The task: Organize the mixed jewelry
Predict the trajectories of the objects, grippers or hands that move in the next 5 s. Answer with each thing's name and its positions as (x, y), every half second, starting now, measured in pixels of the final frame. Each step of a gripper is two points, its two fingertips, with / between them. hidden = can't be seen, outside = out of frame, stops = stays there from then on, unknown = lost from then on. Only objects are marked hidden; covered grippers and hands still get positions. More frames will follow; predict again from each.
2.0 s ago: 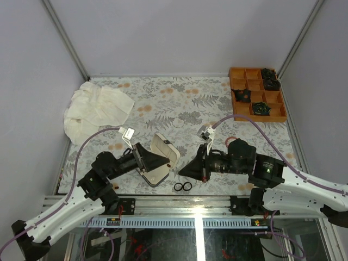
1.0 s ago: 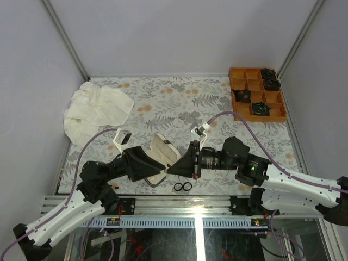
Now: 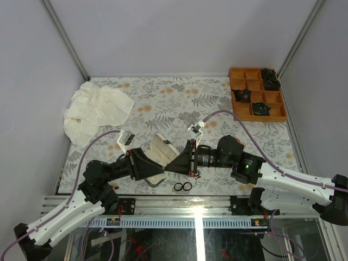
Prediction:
robot's left gripper: (167, 169)/(165, 170) (167, 170)/(167, 170) (166, 170)/(166, 170) (165, 170)/(164, 170) (163, 170)/(163, 170) (163, 171)/(163, 171) (155, 173)/(156, 172) (144, 176)/(145, 175) (141, 178)/(142, 177) (142, 173)/(144, 171) (140, 170)/(142, 169)
robot's right gripper: (165, 167)/(165, 167) (165, 168)/(165, 168) (165, 169)/(165, 167) (168, 171)/(169, 166) (183, 160)/(190, 154) (202, 141)/(212, 138) stops

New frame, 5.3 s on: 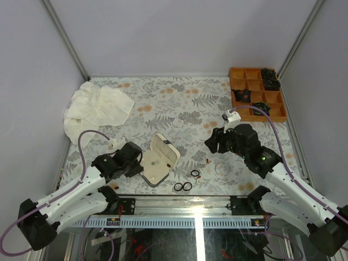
robot's left gripper: (140, 169)/(142, 168) (143, 166)/(144, 165) (144, 164)/(146, 163) stops

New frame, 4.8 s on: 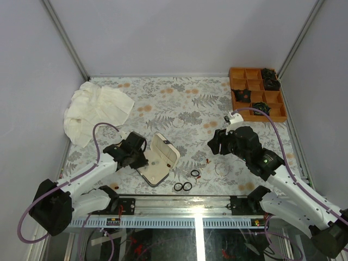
robot's left gripper: (145, 163)/(147, 163) (146, 163)/(147, 162) (146, 163)/(147, 162) (145, 163)/(150, 161) (143, 162)/(148, 160) (147, 157)/(147, 156) (154, 152)/(154, 151) (154, 159)/(154, 159) (154, 161)/(154, 161) (153, 161)/(153, 161) (151, 159)/(155, 157)
robot's right gripper: (208, 143)/(218, 140) (208, 143)/(218, 140) (208, 143)/(218, 140) (208, 143)/(218, 140) (207, 143)/(217, 140) (205, 146)/(214, 144) (205, 147)/(214, 144) (205, 147)/(214, 145) (205, 147)/(214, 145) (205, 148)/(214, 146) (206, 154)/(214, 153)

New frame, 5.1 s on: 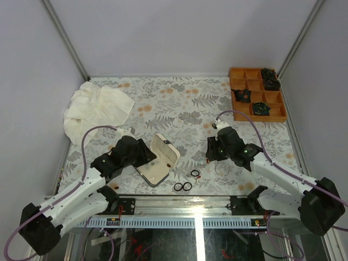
small red earring: (207, 161) (207, 161) hidden hidden hidden hidden hidden hidden hidden (187, 156) (183, 157)
robot's left gripper: (150, 158)/(155, 156) (147, 152)/(157, 148) (145, 151)/(156, 147) (146, 151)/(156, 147) (146, 152)/(157, 147) (146, 152)/(156, 148) (145, 152)/(156, 148) (145, 152)/(155, 148) (150, 154)/(160, 151) (168, 156)/(173, 160) (175, 158)/(179, 165)
robot's right gripper: (206, 155)/(214, 153) (207, 158)/(211, 157) (205, 158)/(209, 157) (207, 157)/(208, 157) (207, 155)/(209, 155) (203, 152)/(204, 152) (195, 154)/(196, 154) (191, 159)/(191, 158) (190, 159)/(190, 158) (185, 153)/(185, 152) (181, 150)/(181, 149)

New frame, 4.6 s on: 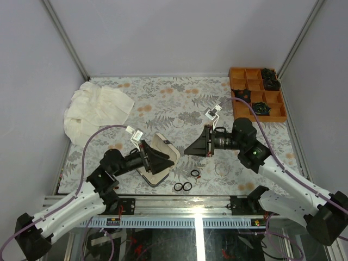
small red earring: (187, 156) (182, 157) (178, 159) (177, 160) (177, 160) (177, 159) (177, 159) hidden hidden hidden hidden
robot's left gripper: (170, 156)/(175, 162) (175, 158)/(179, 165) (178, 159)/(181, 165) (178, 160)/(180, 164) (179, 161)/(180, 164) (178, 161)/(180, 164) (179, 161)/(179, 163) (179, 162)/(179, 162) (178, 163)/(178, 163) (177, 163)/(177, 163) (167, 161)/(167, 161)
robot's right gripper: (184, 151)/(184, 151) (180, 150)/(180, 150) (174, 156)/(175, 155) (172, 156)/(172, 155) (171, 154)/(172, 154) (171, 153)/(171, 153) (171, 152)/(171, 152) (171, 152)/(171, 152) (172, 153)/(172, 153) (171, 152)/(171, 152) (161, 152)/(162, 152)

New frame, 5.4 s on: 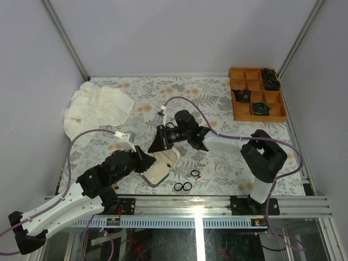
robot's left gripper: (156, 159)/(156, 159) (147, 158)/(147, 158) (146, 155)/(147, 155) (146, 155)/(147, 155) (144, 155)/(144, 155) (145, 155)/(146, 155) (147, 151)/(147, 151) stops
robot's right gripper: (149, 151)/(149, 151) (141, 151)/(142, 151) (139, 149)/(142, 148) (139, 143)/(146, 140) (163, 136)/(173, 130) (182, 140)/(192, 135) stops

